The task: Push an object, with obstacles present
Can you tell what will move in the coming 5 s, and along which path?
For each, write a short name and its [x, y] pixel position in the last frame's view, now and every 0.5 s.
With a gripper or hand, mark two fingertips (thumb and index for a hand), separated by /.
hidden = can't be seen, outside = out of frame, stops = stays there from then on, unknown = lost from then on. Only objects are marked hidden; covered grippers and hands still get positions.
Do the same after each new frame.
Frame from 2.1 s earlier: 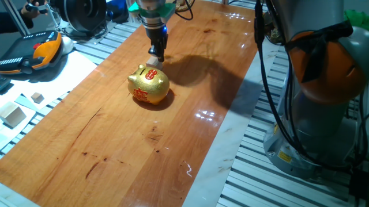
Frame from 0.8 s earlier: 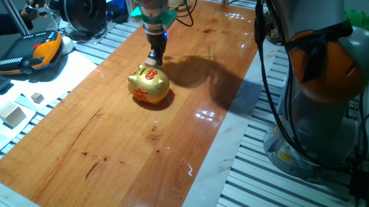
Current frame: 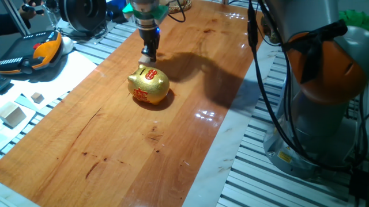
small wooden cube: [145, 63] [143, 62] [142, 62] [142, 62] [141, 62] [141, 62] [141, 62] [141, 62] [141, 62] [140, 63] [138, 65]
gripper: [152, 60]/[152, 60] [149, 60]/[149, 60] [147, 58]/[147, 58] [150, 61]/[150, 61] [147, 60]/[147, 60] [149, 54]/[149, 54] [148, 50]/[148, 50] [147, 51]/[147, 51] [145, 53]/[145, 53] [145, 56]/[145, 56] [144, 59]/[144, 59]

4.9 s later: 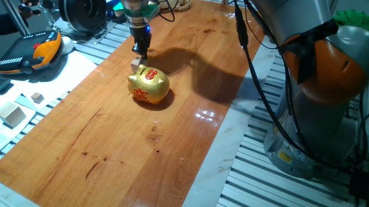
small wooden cube: [138, 65] [136, 67] [134, 69] [132, 70] [131, 72] [128, 74] [127, 75] [125, 77] [123, 80] [122, 81] [121, 82]
human hand: [30, 7]/[37, 3] [29, 8]/[37, 3] [28, 9]/[36, 3] [27, 9]/[34, 4] [26, 9]/[32, 4] [25, 10]/[31, 5] [24, 10]/[30, 6] [23, 11]/[29, 6] [22, 12]/[28, 7] stops
gripper: [144, 59]/[144, 59] [143, 61]/[143, 61] [141, 62]/[141, 62] [139, 63]/[139, 63] [137, 64]/[137, 64] [134, 66]/[134, 66] [132, 67]/[132, 67] [131, 69]/[131, 69] [130, 72]/[130, 72] stops

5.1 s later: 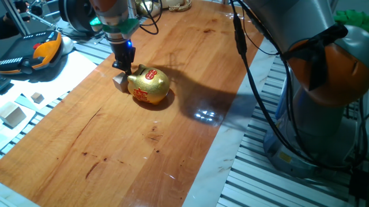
small wooden cube: [121, 82] [121, 82] [121, 82] [121, 82] [121, 82] [120, 83] [119, 85] [118, 87] [116, 89] [115, 91] [113, 94]
human hand: [20, 13]/[27, 8] [20, 13]/[27, 8] [20, 12]/[27, 7] [26, 7]/[33, 4] [32, 2]/[39, 2] [30, 3]/[38, 4] [29, 4]/[36, 6] [28, 5]/[35, 6] [27, 5]/[34, 7] stops
gripper: [127, 73]/[127, 73] [127, 73]/[127, 73] [127, 71]/[127, 71] [127, 70]/[127, 70] [127, 70]/[127, 70] [125, 73]/[125, 73] [122, 76]/[122, 76] [120, 79]/[120, 79] [118, 80]/[118, 80] [117, 83]/[117, 83] [116, 85]/[116, 85]

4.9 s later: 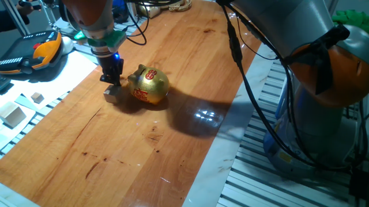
small wooden cube: [113, 94] [111, 97] [109, 100] [107, 102] [107, 103] [107, 103] [107, 103] [107, 103] [107, 103] [108, 103] [111, 105]
human hand: [26, 6]/[33, 9] [26, 7]/[32, 10] [26, 7]/[33, 7] [26, 7]/[35, 2] [23, 6]/[31, 5] [19, 4]/[25, 7] [17, 5]/[23, 7] [17, 5]/[24, 6] [18, 7]/[26, 5] [18, 8]/[27, 3] [22, 9]/[30, 3]
gripper: [117, 85]/[117, 85] [115, 87]/[115, 87] [114, 91]/[114, 91] [112, 93]/[112, 93] [111, 94]/[111, 94] [103, 84]/[103, 84] [99, 88]/[99, 88] [97, 90]/[97, 90] [95, 94]/[95, 94] [96, 97]/[96, 97] [99, 96]/[99, 96]

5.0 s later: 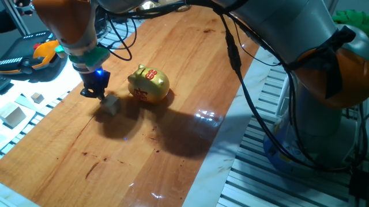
small wooden cube: [111, 105] [112, 106] [116, 107] [118, 108] [120, 109] [122, 110] [123, 112] [126, 113] stops
gripper: [100, 97]/[100, 97] [102, 99]/[102, 99] [105, 99]/[105, 99] [108, 101]/[108, 101] [109, 102]/[109, 102] [112, 103]/[112, 103] [113, 104]/[113, 104] [114, 106]/[114, 106] stops

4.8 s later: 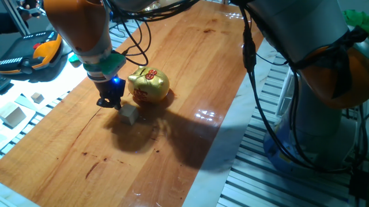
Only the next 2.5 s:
human hand: [29, 9]/[37, 4] [23, 6]/[30, 6] [20, 5]/[25, 7] outside outside outside
gripper: [117, 107]/[117, 107] [114, 103]/[114, 103] [108, 90]/[108, 90] [107, 76]/[107, 76] [109, 71]/[109, 71] [112, 67]/[112, 67]

